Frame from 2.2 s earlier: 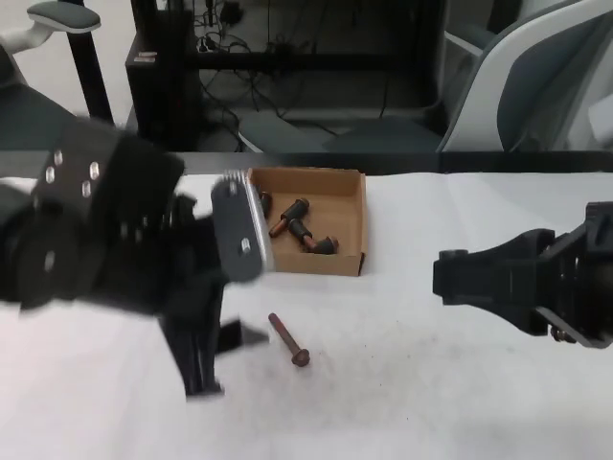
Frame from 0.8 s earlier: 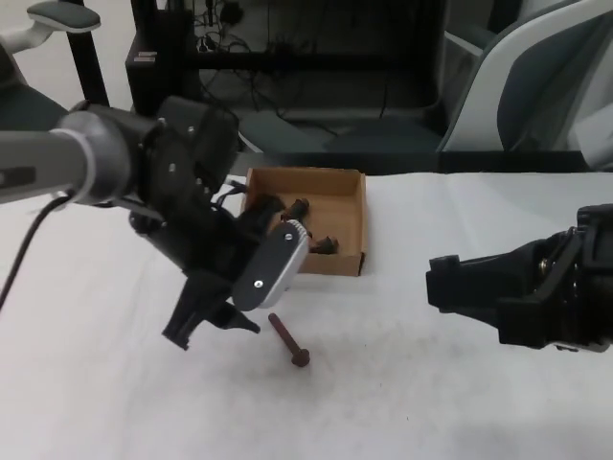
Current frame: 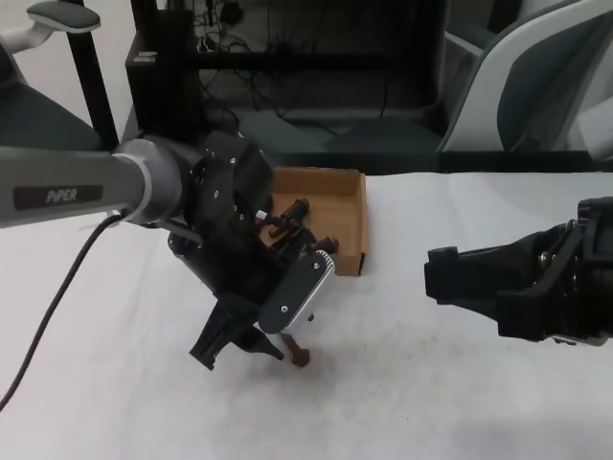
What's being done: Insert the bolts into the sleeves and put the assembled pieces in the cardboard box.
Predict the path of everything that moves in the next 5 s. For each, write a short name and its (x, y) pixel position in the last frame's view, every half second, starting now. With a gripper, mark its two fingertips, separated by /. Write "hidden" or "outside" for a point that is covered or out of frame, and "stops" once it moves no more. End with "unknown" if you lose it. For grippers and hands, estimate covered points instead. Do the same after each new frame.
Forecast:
rust-colored bolt: (289, 340) (289, 340) (285, 344) (284, 336) (289, 312) (276, 291) (268, 246) (241, 161) (218, 92) (233, 67) (240, 73)
black sleeve: (444, 271) (443, 268) (438, 266) (441, 263) (454, 261) (497, 252) (502, 260) (407, 254) (314, 235) (284, 221) (272, 226)
robot's left gripper: (310, 316)/(280, 354) (316, 324)/(284, 361) (306, 338)/(289, 358) (292, 354)/(284, 363) (297, 344)/(291, 352) (288, 268)/(290, 278) (270, 234)/(281, 244) (235, 145)/(246, 149) (226, 78)/(234, 78) (229, 48)/(236, 47) (238, 55)/(244, 53)
robot's right gripper: (437, 274)/(455, 268) (435, 273)/(454, 265) (431, 277)/(450, 269) (427, 261)/(446, 254) (430, 263)/(449, 255) (505, 230)/(521, 221) (514, 254)/(530, 245) (384, 266)/(401, 258) (293, 212)/(308, 210) (273, 223)/(286, 221) (256, 224)/(269, 216)

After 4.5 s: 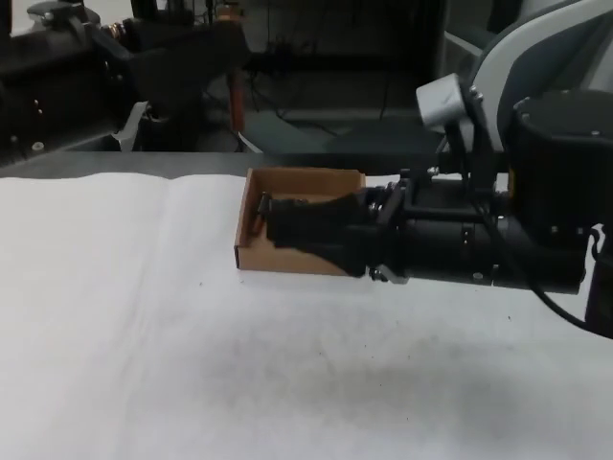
rust-colored bolt: (233, 67) (240, 73) (242, 107) (248, 108) (252, 102) (250, 109) (252, 117) (257, 124) (262, 131) (263, 129) (262, 125)
black sleeve: (284, 221) (272, 226) (254, 213) (251, 210) (254, 205) (253, 196) (255, 185) (258, 172) (261, 159) (261, 154) (261, 151)
robot's left gripper: (229, 48)/(236, 47) (238, 55)/(244, 53) (238, 84)/(244, 82) (235, 83)/(241, 82) (260, 85)/(268, 85) (247, 84)/(255, 84) (245, 91)/(253, 92) (255, 98)/(264, 98) (266, 119)/(275, 119) (266, 124)/(316, 125) (263, 102)/(315, 101)
robot's right gripper: (273, 223)/(286, 221) (256, 224)/(269, 216) (246, 221)/(258, 212) (243, 215)/(256, 207) (246, 206)/(259, 199) (245, 201)/(259, 196) (244, 185)/(258, 181) (246, 166)/(261, 163) (253, 155)/(267, 153) (253, 159)/(268, 156) (250, 147)/(265, 145)

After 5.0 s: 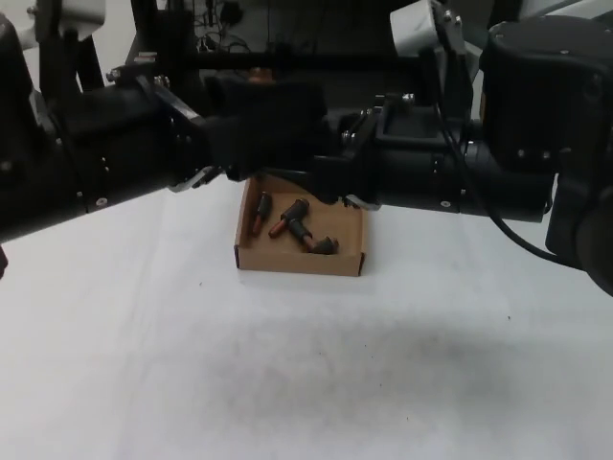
rust-colored bolt: (262, 125) (262, 130) (262, 154) (262, 168) (261, 177) (280, 179) (310, 191) (313, 221) (311, 225) (310, 229) (309, 232)
black sleeve: (261, 151) (262, 144) (261, 160) (260, 165) (260, 166) (279, 166) (309, 179) (310, 208) (309, 215) (308, 222) (307, 227)
robot's left gripper: (263, 102)/(315, 101) (268, 115)/(319, 119) (264, 146)/(316, 153) (263, 150)/(315, 159) (254, 159)/(309, 179) (223, 187)/(279, 211) (140, 192)/(141, 193) (34, 283)/(36, 285) (26, 333)/(28, 335) stops
robot's right gripper: (250, 147)/(265, 145) (249, 141)/(264, 139) (251, 153)/(266, 151) (249, 160)/(263, 158) (247, 158)/(260, 155) (261, 168)/(276, 164) (304, 180)/(319, 177) (305, 206)/(321, 205) (311, 216)/(327, 216) (295, 218)/(345, 218) (297, 193)/(350, 188)

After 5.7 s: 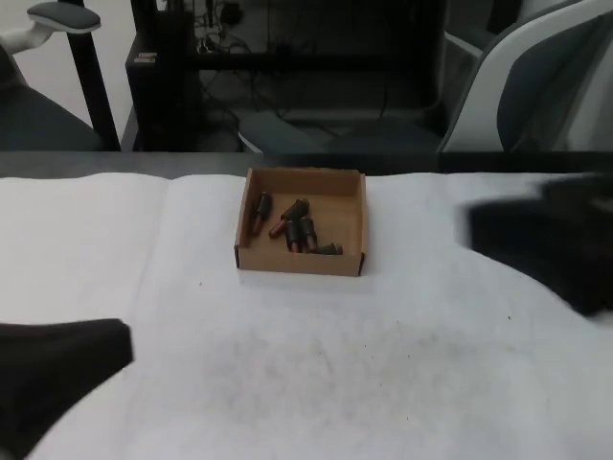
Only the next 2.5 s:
robot's left gripper: (110, 341)/(111, 343) (156, 419)/(157, 420) (158, 458)/outside outside outside outside
robot's right gripper: (471, 217)/(544, 195) (593, 432)/outside outside outside stops

